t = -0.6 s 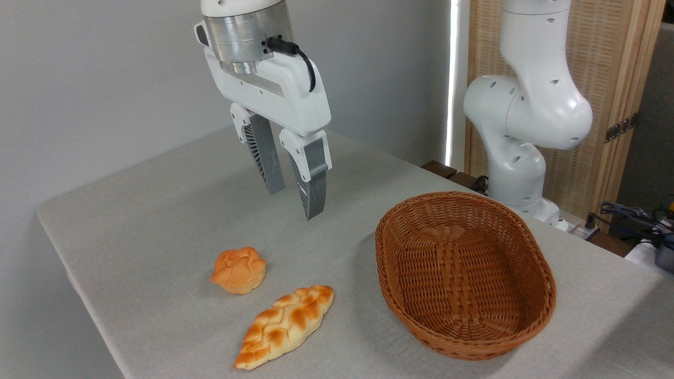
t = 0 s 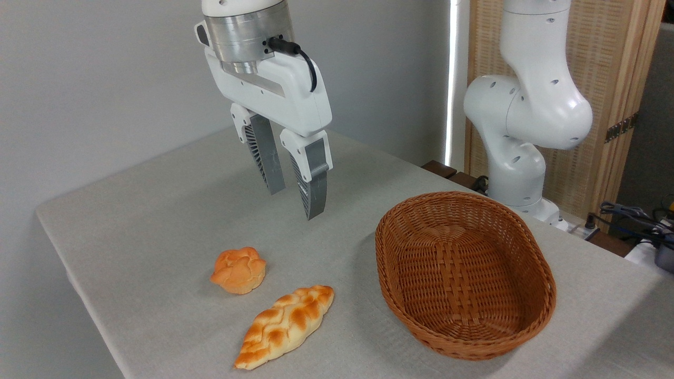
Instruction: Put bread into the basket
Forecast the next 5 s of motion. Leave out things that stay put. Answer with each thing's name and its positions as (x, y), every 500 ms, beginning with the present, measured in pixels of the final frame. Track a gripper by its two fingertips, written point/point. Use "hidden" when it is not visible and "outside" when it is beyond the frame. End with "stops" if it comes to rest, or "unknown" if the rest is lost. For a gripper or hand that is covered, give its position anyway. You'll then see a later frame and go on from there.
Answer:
round bread roll: (238, 271) (238, 271) (238, 271) (238, 271) (237, 271) (237, 271) (250, 253) (310, 220) (402, 198) (431, 215) (437, 232)
robot gripper: (278, 191)/(316, 216) (253, 209)/(288, 235) (228, 228)/(259, 255) (226, 240)/(252, 265) (229, 251)/(251, 272) (232, 261)/(249, 279) (246, 245)/(259, 261) (307, 214)/(317, 228) (401, 193)/(407, 206) (428, 211)/(432, 222) (432, 225)/(434, 239)

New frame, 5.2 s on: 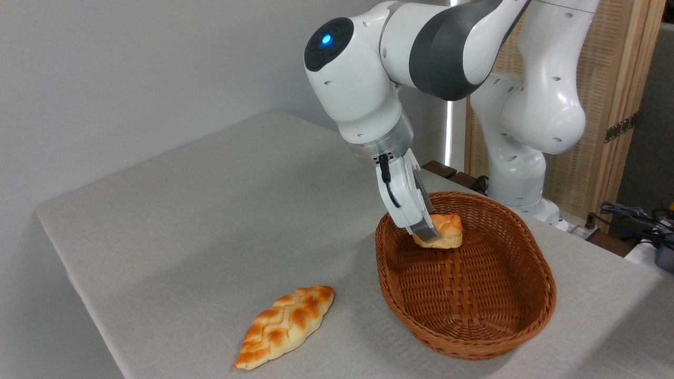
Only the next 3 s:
robot gripper: (433, 221)/(433, 240) (414, 216)/(415, 241) (346, 195)/(356, 223) (287, 186)/(313, 214) (265, 187)/(299, 213) stops

